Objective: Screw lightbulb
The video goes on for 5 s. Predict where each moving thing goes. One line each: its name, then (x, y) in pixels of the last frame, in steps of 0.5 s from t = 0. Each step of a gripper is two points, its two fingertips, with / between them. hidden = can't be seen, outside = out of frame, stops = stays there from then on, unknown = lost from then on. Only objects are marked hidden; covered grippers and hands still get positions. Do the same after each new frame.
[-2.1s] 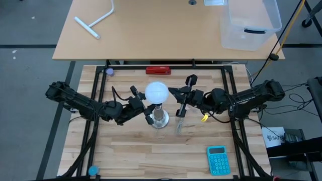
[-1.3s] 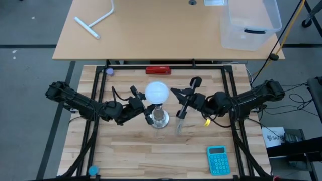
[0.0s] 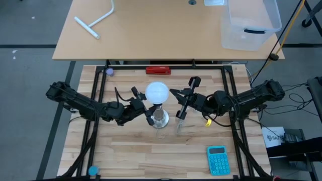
robot's left gripper: (158, 93)/(162, 101) (158, 95)/(162, 103) (157, 92)/(163, 103) (155, 89)/(162, 101) (152, 93)/(159, 105) (141, 98)/(148, 108) (143, 101)/(143, 102) (143, 101)/(143, 101) (145, 96)/(145, 96) (145, 94)/(145, 94) (144, 93)/(144, 93)

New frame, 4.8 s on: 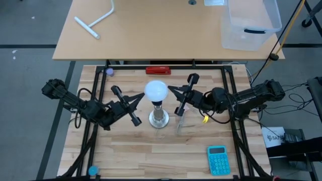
robot's left gripper: (144, 93)/(144, 93) (144, 92)/(144, 92) (145, 88)/(145, 88) (140, 94)/(140, 94) (144, 100)/(144, 100) (148, 96)/(148, 96) (147, 93)/(147, 93) (146, 88)/(146, 88) (141, 96)/(141, 96) (145, 99)/(145, 99) (147, 96)/(147, 96)
robot's right gripper: (168, 87)/(168, 87) (167, 90)/(167, 90) (167, 93)/(167, 93) (169, 90)/(169, 90) (168, 84)/(168, 84) (167, 83)/(167, 83) (167, 90)/(167, 90) (166, 96)/(166, 96) (167, 96)/(167, 96) (167, 84)/(167, 84) (167, 83)/(167, 83)

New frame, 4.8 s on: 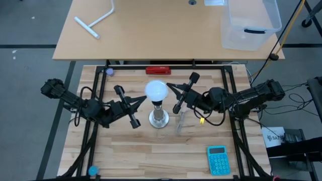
robot's left gripper: (146, 97)/(146, 97) (146, 94)/(146, 94) (146, 87)/(146, 87) (143, 89)/(143, 89) (143, 100)/(143, 100) (146, 95)/(146, 95) (147, 92)/(147, 92) (146, 86)/(146, 86) (142, 95)/(142, 95) (146, 95)/(146, 95) (145, 89)/(145, 89)
robot's right gripper: (167, 83)/(167, 83) (167, 86)/(167, 86) (166, 95)/(166, 95) (166, 96)/(166, 96) (169, 82)/(169, 82) (167, 85)/(167, 85) (167, 91)/(167, 91) (166, 101)/(166, 101) (168, 90)/(168, 90) (168, 86)/(168, 86) (168, 92)/(168, 92)

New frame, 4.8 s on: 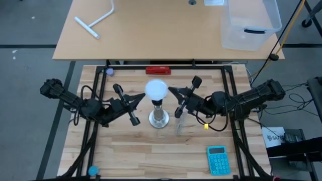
robot's left gripper: (146, 92)/(146, 92) (145, 85)/(145, 85) (142, 91)/(142, 91) (144, 95)/(144, 95) (146, 91)/(146, 91) (147, 84)/(147, 84) (142, 89)/(142, 89) (146, 95)/(146, 95) (147, 92)/(147, 92) (146, 87)/(146, 87) (144, 85)/(144, 85)
robot's right gripper: (168, 89)/(168, 89) (167, 99)/(167, 99) (167, 92)/(167, 92) (167, 84)/(167, 84) (167, 88)/(167, 88) (166, 100)/(166, 100) (166, 94)/(166, 94) (167, 83)/(167, 83) (167, 85)/(167, 85) (166, 94)/(166, 94) (166, 99)/(166, 99)

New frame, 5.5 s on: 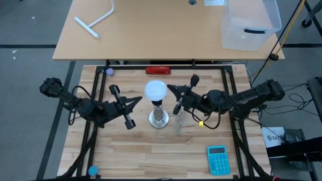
robot's left gripper: (142, 98)/(142, 98) (147, 96)/(147, 96) (146, 92)/(146, 92) (147, 85)/(147, 85) (144, 97)/(144, 97) (148, 97)/(148, 97) (145, 87)/(145, 87) (144, 82)/(144, 82) (143, 96)/(143, 96) (147, 93)/(147, 93) (145, 84)/(145, 84)
robot's right gripper: (167, 84)/(167, 84) (167, 83)/(167, 83) (167, 90)/(167, 90) (165, 102)/(165, 102) (167, 90)/(167, 90) (167, 85)/(167, 85) (166, 93)/(166, 93) (165, 101)/(165, 101) (167, 84)/(167, 84) (167, 84)/(167, 84) (166, 93)/(166, 93)

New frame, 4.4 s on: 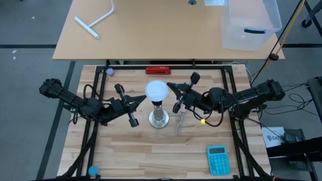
robot's left gripper: (146, 95)/(146, 95) (145, 87)/(145, 87) (144, 81)/(144, 81) (145, 96)/(145, 96) (149, 95)/(149, 95) (146, 85)/(146, 85) (143, 87)/(143, 87) (145, 95)/(145, 95) (147, 88)/(147, 88) (147, 83)/(147, 83) (149, 95)/(149, 95)
robot's right gripper: (167, 83)/(167, 83) (167, 90)/(167, 90) (165, 100)/(165, 100) (167, 85)/(167, 85) (167, 85)/(167, 85) (166, 95)/(166, 95) (167, 94)/(167, 94) (170, 84)/(170, 84) (167, 90)/(167, 90) (164, 99)/(164, 99) (164, 102)/(164, 102)

